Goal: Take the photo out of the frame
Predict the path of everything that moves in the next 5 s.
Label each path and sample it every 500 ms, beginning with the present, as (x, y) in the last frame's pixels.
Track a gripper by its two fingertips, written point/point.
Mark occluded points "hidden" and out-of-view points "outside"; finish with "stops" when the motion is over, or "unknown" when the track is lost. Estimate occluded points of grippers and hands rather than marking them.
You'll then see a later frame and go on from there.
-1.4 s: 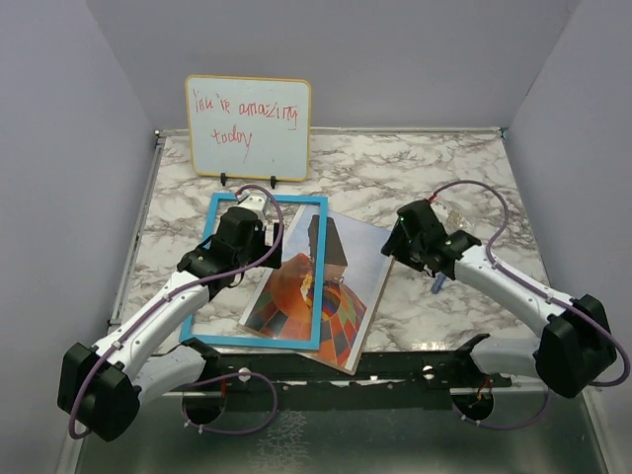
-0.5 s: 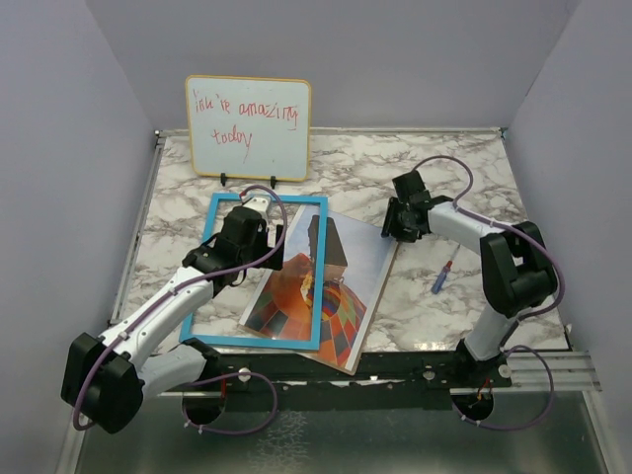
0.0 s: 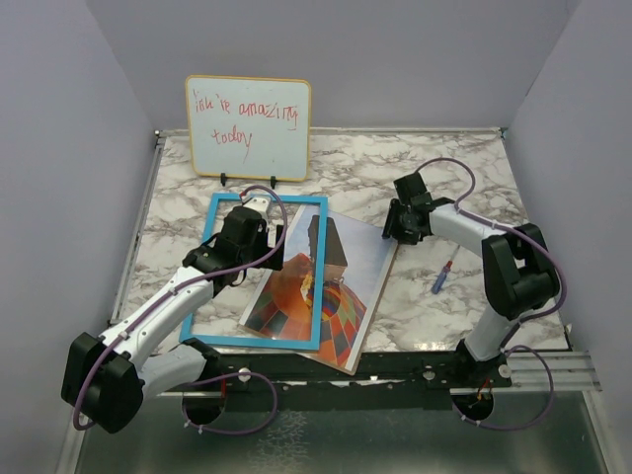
hot-air balloon photo: (321, 281) (317, 281) (314, 281) (308, 280) stops
clear plastic pane: (321, 281) (317, 281) (313, 281) (307, 281) stops
robot's left gripper: (248, 248)/(282, 254) (248, 248)/(282, 254) (249, 249)/(283, 255) (251, 251)/(284, 257) (270, 257)/(299, 266) (281, 268)/(309, 281) (280, 274)/(308, 287) (280, 281)/(308, 293) (286, 281)/(313, 293) stops
robot's right gripper: (385, 236)/(398, 241) (384, 238)/(398, 243) (375, 235)/(388, 240) (361, 237)/(374, 241) (340, 292)/(353, 294) (313, 350)/(329, 354) (327, 355)/(343, 361) (329, 358)/(345, 366) (331, 357)/(346, 367) (336, 356)/(350, 366) (329, 356)/(343, 366)

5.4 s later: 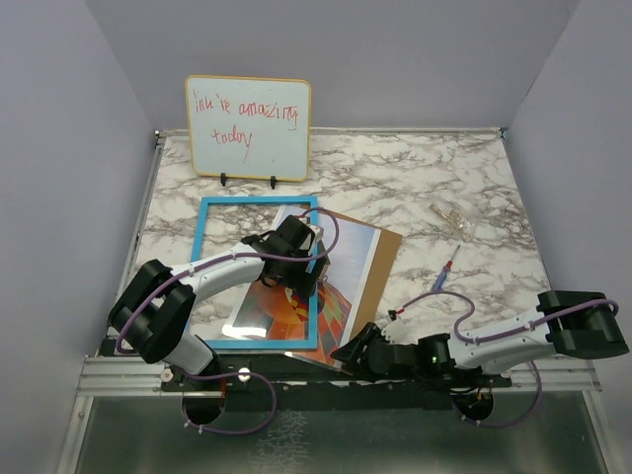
hot-air balloon photo: (307, 280) (307, 280) (307, 280) (307, 280) (307, 280) (307, 278) (323, 276) (331, 279) stops
clear plastic pane: (306, 281) (306, 281) (306, 281) (306, 281) (306, 281) (307, 279) (322, 277) (329, 280) stops
robot's left gripper: (287, 281)/(313, 293) (287, 281)/(313, 293) (288, 281)/(313, 293) (288, 281)/(313, 292) (287, 280)/(313, 292) (273, 264)/(303, 276) (259, 251)/(292, 260) (276, 260)/(306, 273) (280, 263)/(309, 277) stops
robot's right gripper: (334, 353)/(344, 364) (331, 350)/(343, 363) (330, 346)/(338, 360) (336, 333)/(345, 345) (328, 331)/(335, 341) (338, 330)/(338, 330) (364, 311)/(364, 311) (377, 325)/(391, 335) (376, 335)/(394, 345) (376, 345)/(393, 354) (371, 347)/(389, 355)

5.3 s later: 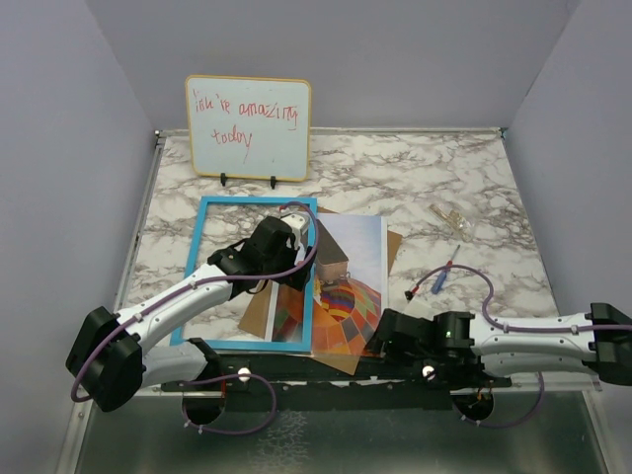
clear plastic pane: (327, 282) (317, 281) (309, 279) stops
robot's right gripper: (366, 347)/(384, 355) (354, 347)/(372, 354) (336, 343)/(355, 348) (370, 343)/(388, 353) (362, 339)/(377, 352) (368, 328)/(379, 341) (370, 329)/(382, 341) (366, 328)/(373, 336) (363, 329)/(368, 335) (366, 331)/(369, 334) (366, 324)/(368, 327)

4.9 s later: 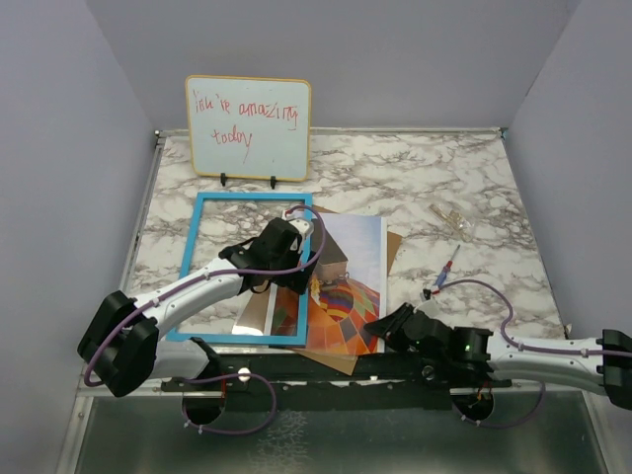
hot-air balloon photo: (331, 281) (331, 281) (335, 281) (338, 281) (338, 281) (338, 281) (337, 281) (337, 280) (351, 275) (370, 268) (362, 259)
robot's left gripper: (279, 270)/(308, 284) (279, 270)/(308, 284) (279, 270)/(308, 284) (279, 270)/(308, 283) (278, 270)/(308, 284) (279, 269)/(308, 283) (278, 269)/(308, 283) (277, 266)/(307, 280) (263, 247)/(296, 258) (256, 244)/(291, 253) (251, 242)/(287, 250)
robot's right gripper: (367, 326)/(369, 328) (363, 326)/(364, 327) (364, 322)/(364, 322) (374, 318)/(376, 319) (366, 319)/(371, 322) (365, 316)/(372, 321) (368, 315)/(374, 320) (370, 314)/(370, 314) (372, 291)/(372, 291) (399, 264)/(399, 264) (373, 250)/(373, 250)

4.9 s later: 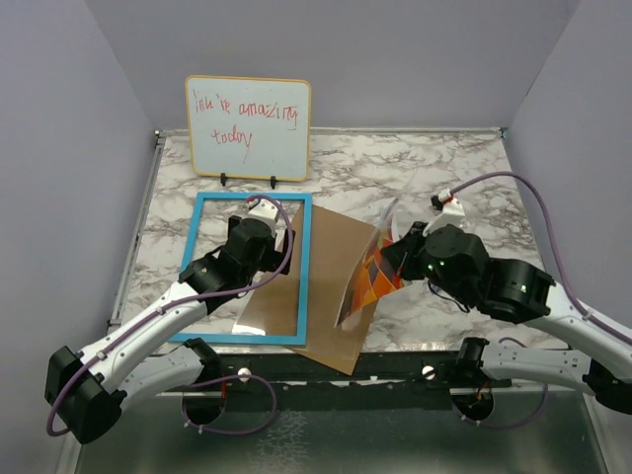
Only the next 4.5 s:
hot-air balloon photo: (373, 263) (315, 245) (317, 289) (329, 284) (338, 280) stops
robot's left gripper: (253, 242)/(288, 251) (227, 236)/(265, 237) (216, 236)/(255, 234) (240, 244)/(276, 248) (270, 261)/(301, 267) (279, 271)/(305, 276) (290, 269)/(296, 270) (288, 260)/(290, 260) (256, 237)/(289, 240) (227, 235)/(263, 234)
robot's right gripper: (383, 251)/(383, 251) (331, 216)/(331, 216) (373, 301)/(373, 301) (389, 304)/(389, 304) (386, 307)/(388, 308) (378, 314)/(386, 317) (369, 319)/(381, 321) (376, 302)/(404, 308) (387, 254)/(421, 261) (417, 215)/(450, 229)

